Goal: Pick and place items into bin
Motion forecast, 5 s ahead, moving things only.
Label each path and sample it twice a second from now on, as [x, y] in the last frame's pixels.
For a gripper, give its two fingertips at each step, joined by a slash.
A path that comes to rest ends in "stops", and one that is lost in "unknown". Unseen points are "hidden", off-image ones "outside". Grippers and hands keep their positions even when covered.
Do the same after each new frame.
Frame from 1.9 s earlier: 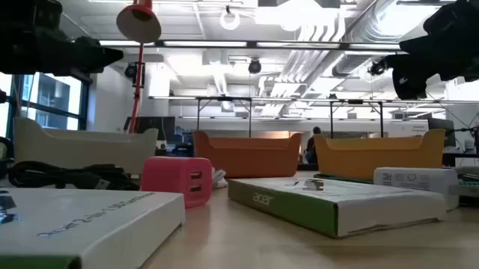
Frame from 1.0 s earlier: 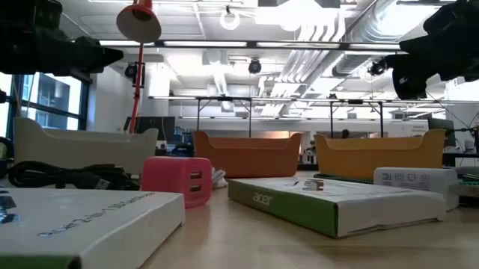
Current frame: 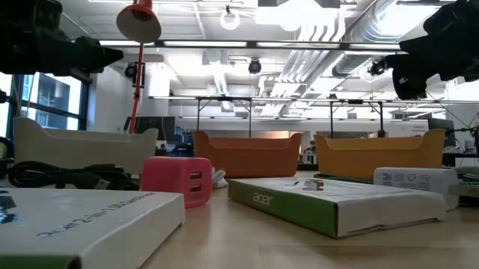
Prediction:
robot's left gripper: [126, 41]/[108, 37] [126, 36]/[108, 19] [124, 1]/outside outside [125, 5]/outside [125, 2]/outside outside [117, 58]/[69, 23] [93, 107]/[48, 88] [90, 137]/[51, 130] [91, 158]/[54, 158]
robot's right gripper: [400, 50]/[386, 61] [400, 50]/[386, 61] [391, 28]/[382, 46] [377, 31]/[372, 48] [374, 37]/[370, 53] [377, 13]/[371, 30] outside/[348, 11] outside outside outside outside

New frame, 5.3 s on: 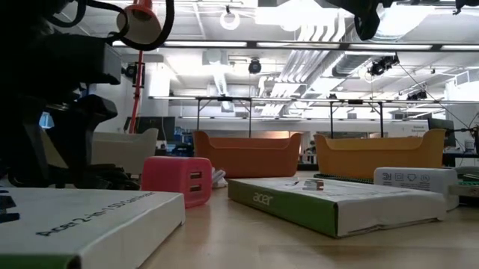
coiled black USB cable: [73, 177] [73, 177] [70, 177] [69, 178] [68, 178] [70, 177] [82, 144] [107, 86] [85, 99] hidden hidden
robot's left gripper: [88, 159]/[52, 160] [83, 159]/[60, 160] [79, 159]/[62, 160] [83, 169]/[68, 171] [89, 162]/[74, 163] [84, 161]/[83, 161] [105, 121]/[102, 121] [124, 64]/[123, 63] [96, 93]/[95, 93] [100, 100]/[97, 101] [155, 61]/[146, 56]
robot's right gripper: outside outside/[324, 1] outside/[324, 2] outside/[324, 7] outside/[324, 8] outside/[324, 8] outside/[324, 13] [325, 0]/[324, 14] [325, 1]/[324, 15] [325, 2]/[324, 16] [326, 5]/[325, 20]

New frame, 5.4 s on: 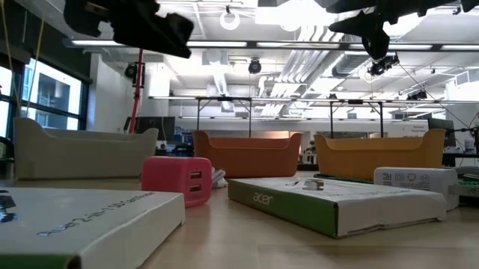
robot's left gripper: [196, 39]/[184, 36] [203, 77]/[199, 66] [218, 71]/[220, 66] [221, 91]/[226, 82] [212, 133]/[244, 104] [197, 143]/[229, 123] [206, 153]/[235, 138] [194, 164]/[221, 154] [198, 168]/[225, 159] [189, 175]/[212, 169] [181, 170]/[191, 169]
robot's right gripper: [327, 14]/[328, 29] [337, 28]/[336, 41] [360, 31]/[354, 45] [373, 27]/[363, 39] [409, 4]/[389, 19] [415, 11]/[395, 26] [410, 13]/[391, 28] [414, 18]/[396, 34] stops

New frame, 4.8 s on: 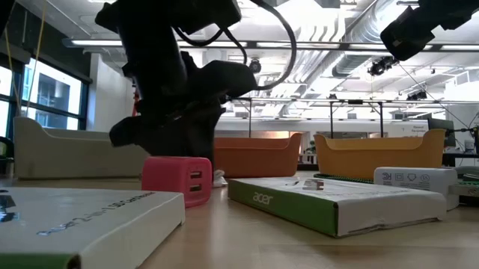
coiled white cable: [188, 179] [177, 178] [178, 178] [186, 157] [197, 97] [196, 28] [187, 25] [168, 34] [114, 69] [92, 104] hidden
robot's left gripper: [185, 175]/[200, 171] [190, 165]/[194, 164] [189, 167]/[190, 166] [194, 151]/[194, 150] [215, 80]/[215, 76] [204, 24]/[203, 20] [197, 20]/[196, 18] [184, 25]/[183, 25] [117, 65]/[115, 65] [97, 98]/[95, 99] [98, 109]/[94, 111]
robot's right gripper: [411, 20]/[393, 35] [411, 20]/[393, 35] [413, 24]/[396, 39] [408, 28]/[392, 42] [406, 28]/[391, 42] [399, 31]/[386, 45] [381, 38]/[374, 50] [374, 40]/[369, 52] [371, 41]/[368, 53] [364, 43]/[363, 54] [359, 46]/[359, 56]

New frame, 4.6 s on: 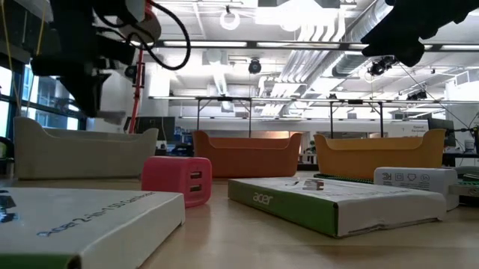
robot's left gripper: [100, 103]/[98, 104] [99, 108]/[93, 111] [115, 94]/[106, 95] [168, 51]/[161, 49] [170, 49]/[162, 47] [184, 39]/[177, 38] [189, 37]/[183, 35] [195, 34]/[189, 32] stops
robot's right gripper: [362, 44]/[362, 55] [358, 46]/[359, 56] [367, 42]/[365, 55] [417, 35]/[411, 55] outside outside outside outside outside outside outside

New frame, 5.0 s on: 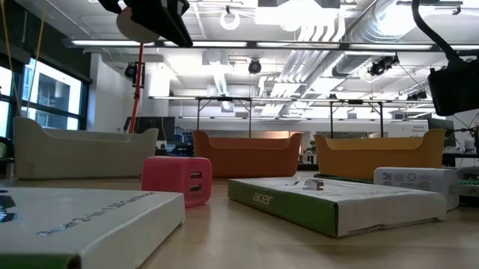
coiled white cable: [474, 176] [474, 176] [437, 135] [350, 129] [262, 124] [235, 139] [224, 160] [212, 181] stops
robot's left gripper: [195, 34]/[189, 33] [194, 34]/[189, 32] [195, 34]/[191, 32] [156, 47]/[146, 43] [130, 29]/[117, 24] [134, 19]/[124, 17] [155, 4]/[146, 2] outside [207, 5]/outside [215, 20]/[209, 17] [214, 22]/[202, 21]
robot's right gripper: outside outside [432, 137]/[432, 139] [313, 93]/[314, 95] [245, 111]/[246, 114] [225, 126]/[227, 131] [217, 96]/[222, 114] outside/[253, 18] outside outside outside

